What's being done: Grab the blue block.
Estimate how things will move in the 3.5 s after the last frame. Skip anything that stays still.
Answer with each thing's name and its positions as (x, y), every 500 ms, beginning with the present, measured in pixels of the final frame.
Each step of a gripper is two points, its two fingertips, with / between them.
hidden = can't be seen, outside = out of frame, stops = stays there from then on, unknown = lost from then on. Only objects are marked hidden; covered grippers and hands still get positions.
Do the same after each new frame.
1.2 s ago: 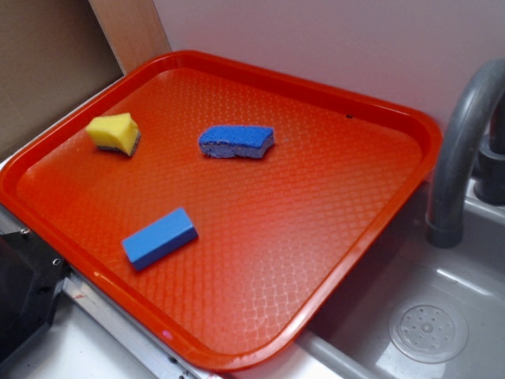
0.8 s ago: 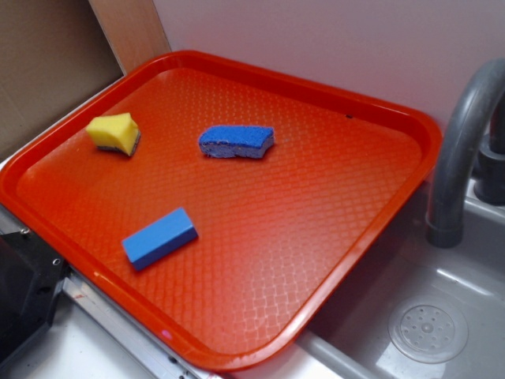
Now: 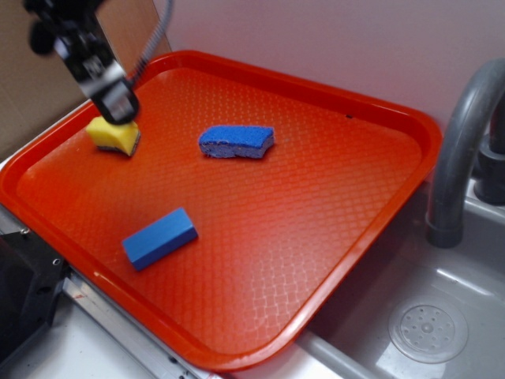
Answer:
blue rectangular block: (160, 238) (160, 238) (160, 238) (159, 242) (159, 248) (158, 239) (154, 156) (122, 17)
robot's right gripper: (111, 72)/(134, 99) (153, 132)/(174, 167) (170, 181)/(187, 222) (174, 211)/(190, 257) (173, 228)/(189, 272) (172, 233)/(185, 270) (165, 130)/(187, 161) outside

